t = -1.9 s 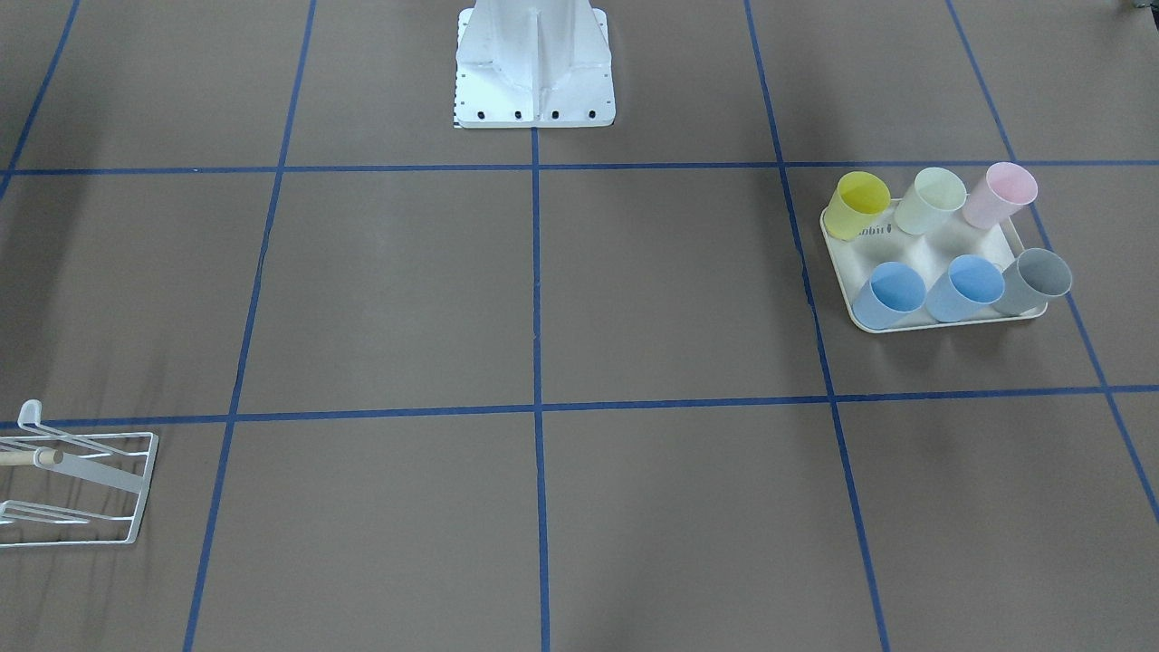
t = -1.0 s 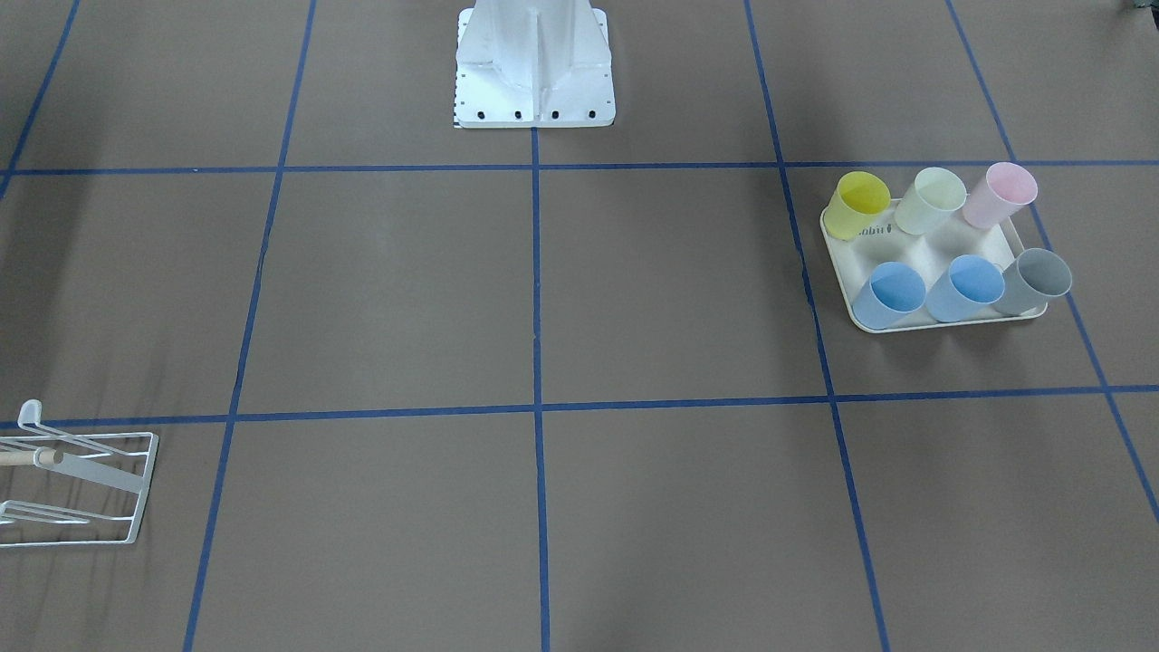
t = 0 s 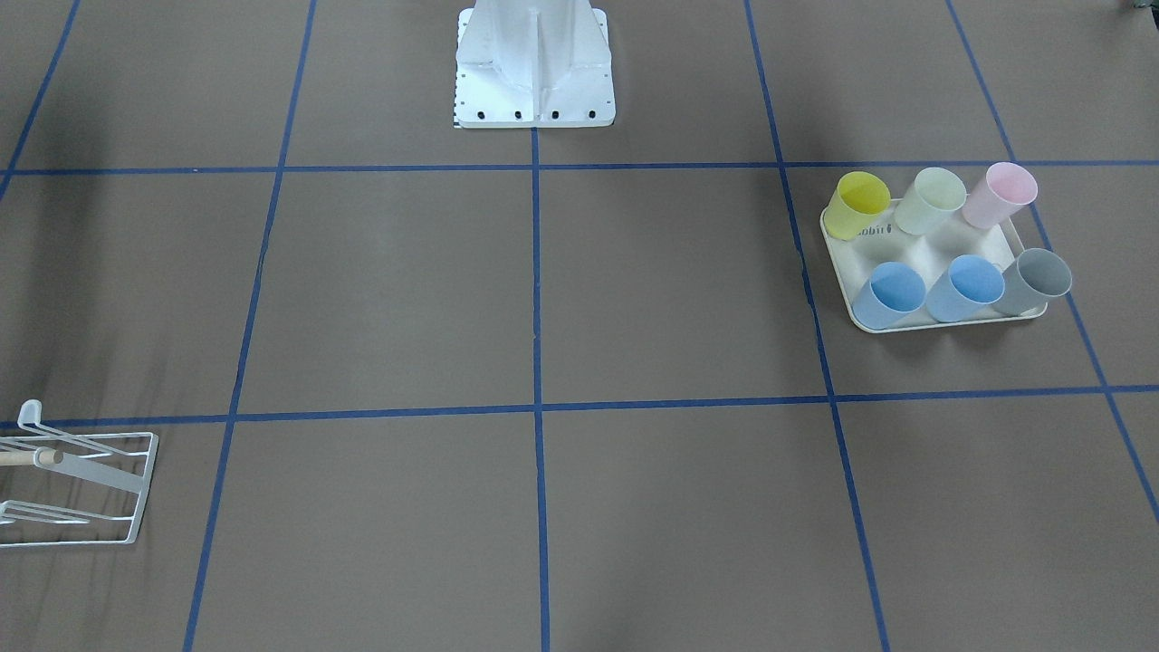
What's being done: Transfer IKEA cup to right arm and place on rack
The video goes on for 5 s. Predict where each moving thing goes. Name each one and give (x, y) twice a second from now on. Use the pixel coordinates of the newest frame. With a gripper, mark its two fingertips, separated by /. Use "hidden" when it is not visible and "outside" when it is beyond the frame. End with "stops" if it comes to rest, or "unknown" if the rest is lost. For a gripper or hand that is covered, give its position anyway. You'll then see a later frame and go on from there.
grey plastic cup: (1034, 283) (1034, 283) (1034, 283) (1034, 283) (1034, 283) (1034, 283) (1040, 283) (1062, 287) (1085, 290) (1015, 250) (901, 189)
robot's left gripper: outside outside outside/(1146, 216) (1156, 283)/(1086, 253) (1119, 294)/(1053, 267) (1094, 297)/(1036, 272) (1060, 293)/(1051, 289) (1063, 298)/(1061, 297) (1126, 300)/(1124, 299) (1125, 258)/(1122, 257) (957, 197)/(955, 196)
robot's right gripper: outside outside (42, 231)/outside (116, 221)/(35, 253) (122, 218)/(42, 251) (122, 218)/(41, 251) (120, 220)/(39, 252) (124, 219)/(43, 253) (146, 219)/(65, 258) (245, 207)/(174, 266) (369, 206)/(306, 268)

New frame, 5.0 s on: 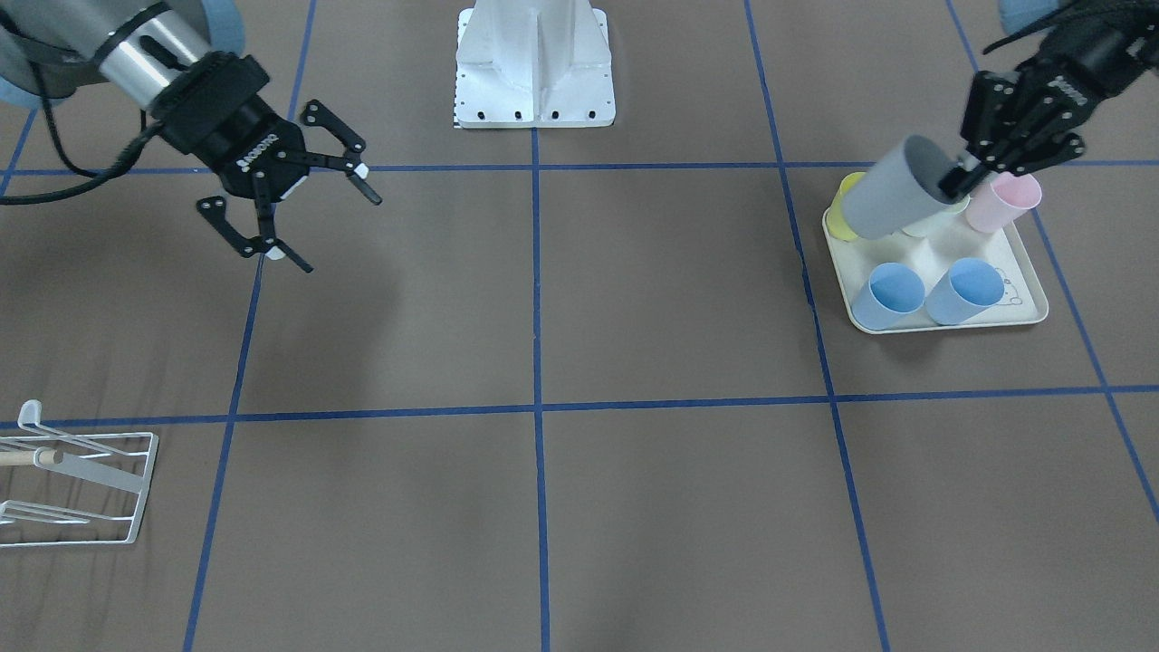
grey plastic cup: (896, 187) (763, 160) (630, 133) (582, 136) (571, 151) (560, 166) (557, 168) (556, 168) (552, 174) (544, 184) (505, 213)
robot's left gripper: (947, 195)/(945, 194) (738, 155)/(736, 154) (643, 139)/(641, 138) (630, 155)/(628, 153) (611, 177)/(609, 176) (598, 181)/(597, 180) (594, 188)/(593, 187) (593, 185)/(592, 184) (594, 187)/(592, 185) (614, 199)/(586, 176) (709, 244)/(654, 205)
robot's right gripper: (375, 206)/(312, 267) (498, 196)/(453, 256) (542, 176)/(510, 236) (557, 162)/(531, 221) (561, 158)/(535, 217) (562, 156)/(536, 215) (561, 159)/(534, 218) (559, 160)/(532, 219) (559, 172)/(540, 214) (557, 173)/(538, 215) (526, 212)/(503, 252)

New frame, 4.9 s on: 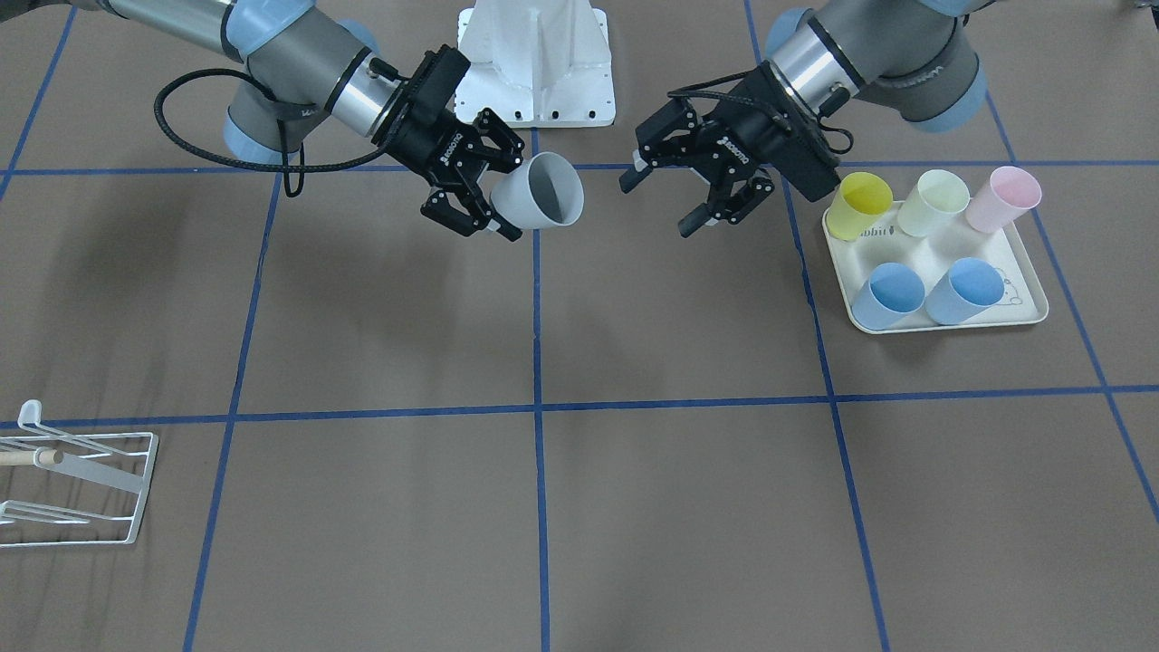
grey plastic cup: (538, 192) (403, 277) (269, 362) hidden hidden hidden hidden hidden hidden hidden hidden
robot's left gripper: (675, 228)/(625, 189) (840, 279)/(776, 246) (1011, 285)/(937, 252) (1070, 275)/(993, 240) stops
robot's right gripper: (541, 193)/(519, 234) (458, 281)/(425, 319) (265, 349)/(217, 385) outside outside outside outside outside outside outside outside

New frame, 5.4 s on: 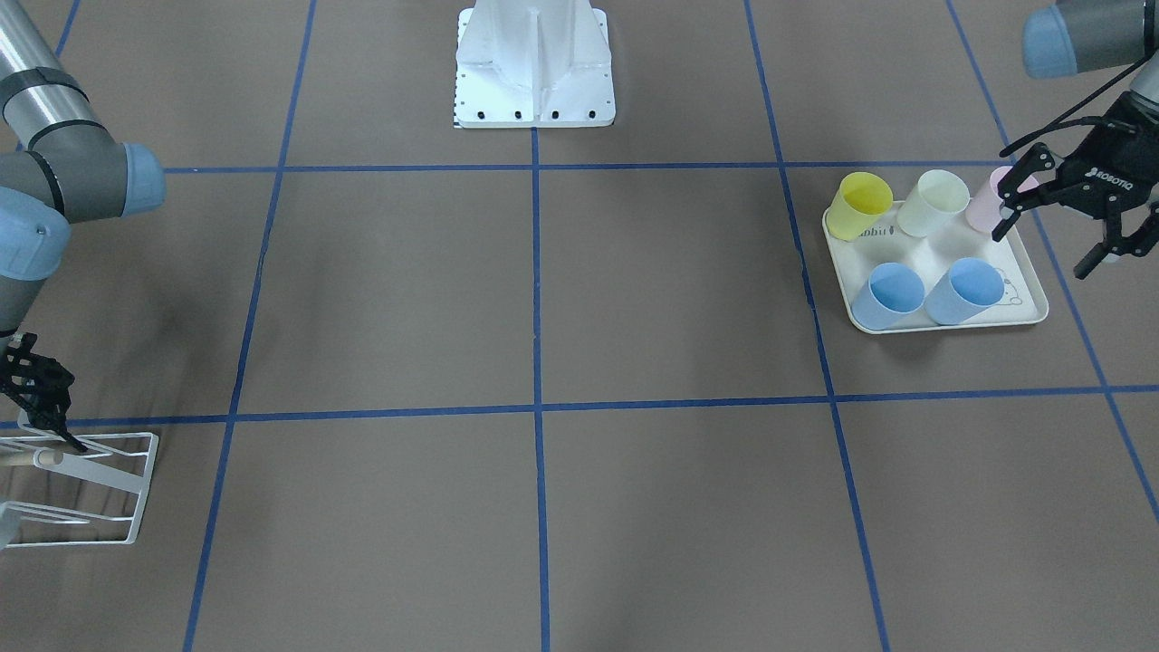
light blue plastic cup: (965, 290) (965, 290) (965, 290) (965, 290) (965, 290) (965, 290) (965, 290) (977, 290) (946, 251) (874, 180) (762, 120)
robot's left gripper: (1074, 274)/(997, 240) (1074, 275)/(997, 241) (1075, 275)/(999, 242) (1091, 292)/(1018, 263) (1045, 305)/(979, 279) (1031, 310)/(973, 285) (1004, 304)/(983, 294) (998, 298)/(996, 298) (1047, 283)/(1046, 282) (1007, 207)/(1006, 206) (803, 137)/(802, 136)
robot's right gripper: outside outside (79, 420)/(6, 474) (271, 315)/(189, 360) (356, 273)/(285, 318) (364, 270)/(296, 316) (367, 269)/(300, 314) (370, 267)/(303, 313) (391, 260)/(330, 307) (450, 252)/(404, 304) (493, 212)/(458, 266)

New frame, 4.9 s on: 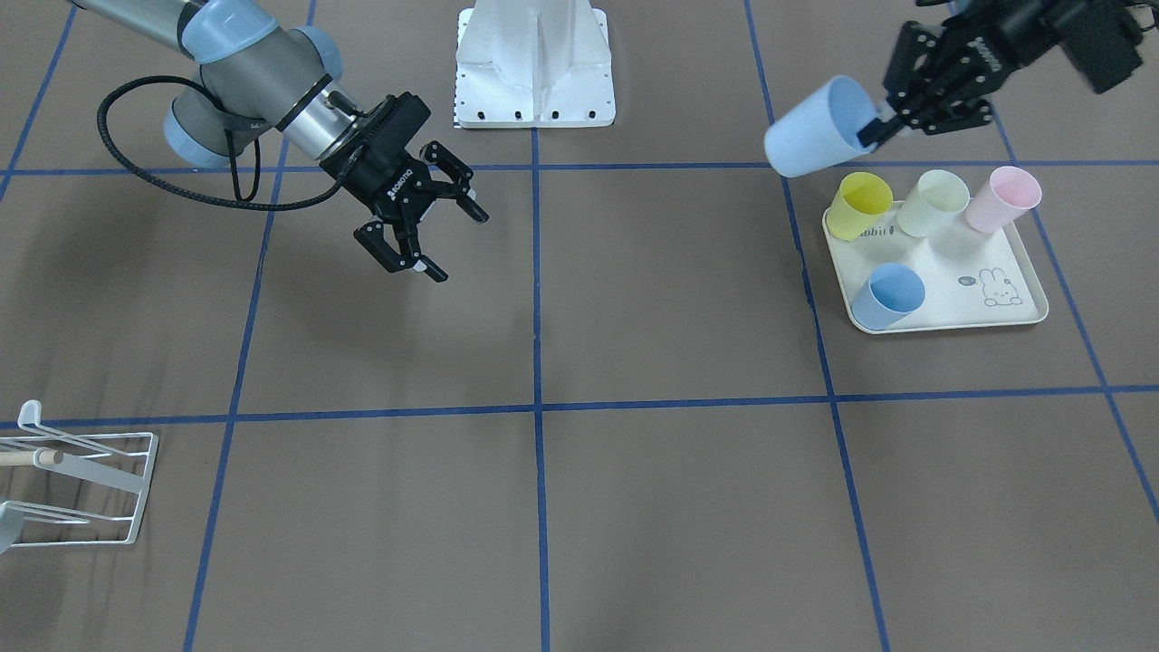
light blue plastic cup: (820, 127) (639, 112) (555, 120) (545, 135) (542, 146) (538, 157) (536, 165) (536, 164) (536, 163) (535, 164) (515, 192)
robot's left gripper: (864, 147)/(862, 145) (663, 130)/(661, 129) (589, 141)/(588, 140) (584, 155)/(582, 154) (576, 177)/(574, 176) (573, 185)/(572, 184) (571, 181)/(570, 180) (572, 180)/(571, 179) (571, 179)/(570, 178) (571, 179)/(569, 178) (581, 184)/(558, 165)
robot's right gripper: (482, 223)/(445, 277) (517, 187)/(485, 241) (535, 168)/(506, 222) (537, 158)/(510, 213) (538, 154)/(512, 210) (539, 155)/(512, 210) (539, 156)/(513, 209) (539, 157)/(513, 209) (539, 158)/(513, 209) stops

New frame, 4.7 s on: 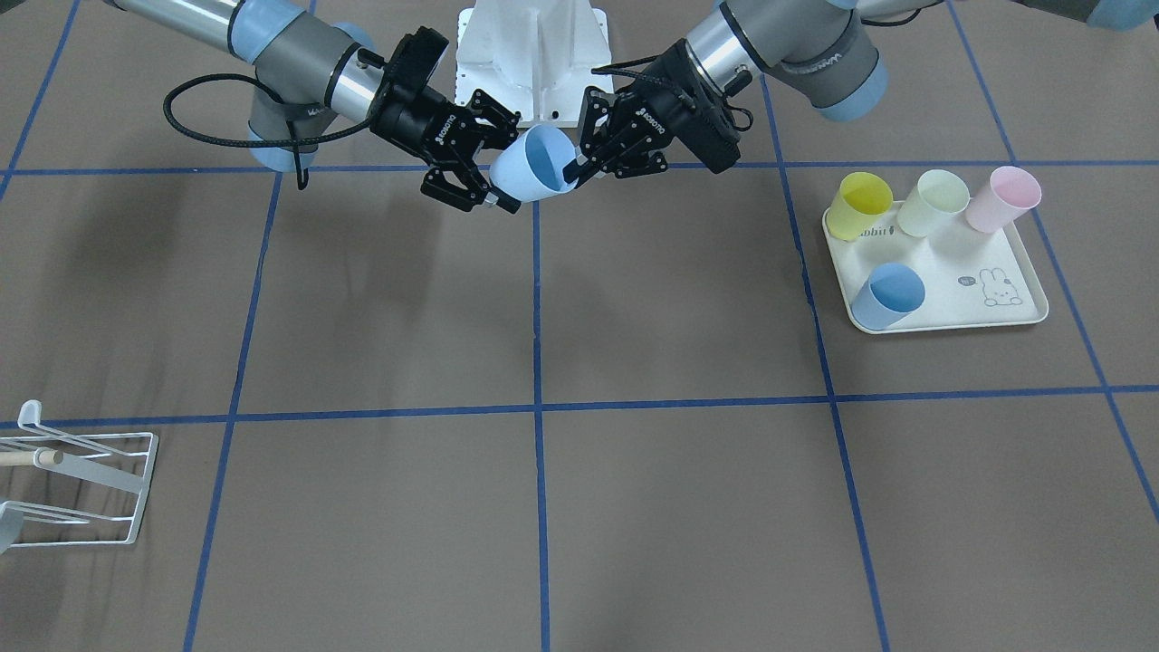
light blue plastic cup: (534, 165) (498, 215) (463, 266) (360, 313) (164, 355) hidden hidden hidden hidden hidden hidden
robot's left gripper: (570, 179)/(569, 178) (601, 192)/(561, 159) (706, 245)/(644, 211) (897, 268)/(822, 238) (1040, 277)/(952, 249) (1080, 278)/(989, 251) stops
robot's right gripper: (539, 166)/(519, 206) (532, 175)/(511, 214) (493, 242)/(465, 280) (395, 301)/(359, 336) (183, 337)/(140, 374) outside outside outside outside outside outside

